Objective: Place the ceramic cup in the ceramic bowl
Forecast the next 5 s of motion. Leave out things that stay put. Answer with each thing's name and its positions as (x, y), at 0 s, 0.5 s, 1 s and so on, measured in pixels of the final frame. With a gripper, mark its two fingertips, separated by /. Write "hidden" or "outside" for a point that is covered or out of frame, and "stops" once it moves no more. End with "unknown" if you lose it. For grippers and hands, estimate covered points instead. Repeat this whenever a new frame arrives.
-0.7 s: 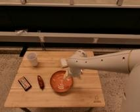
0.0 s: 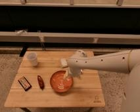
robot's right gripper: (79, 79)/(64, 79) (79, 79)/(64, 80) (79, 79)/(64, 80) (79, 79)/(64, 80) (79, 79)/(64, 79) (74, 73)/(59, 75) (67, 62)/(53, 65) (59, 56)/(46, 61) (51, 52)/(38, 57) (46, 51)/(33, 57) (44, 53)/(31, 59)

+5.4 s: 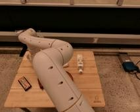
translucent white cup: (33, 59) (33, 61) (36, 63) (39, 62) (41, 62) (43, 62) (49, 64) (54, 67) (58, 69) (60, 73) (62, 75)
robot's right gripper: (43, 55)/(31, 61) (41, 59)/(35, 62) (41, 62)/(40, 62) (45, 60)/(44, 60) (45, 61)/(44, 61) (47, 61)/(47, 61) (56, 63)/(55, 63) (62, 65)/(61, 66) (65, 69)/(60, 70) (70, 70)/(58, 73) (70, 72)/(58, 74)

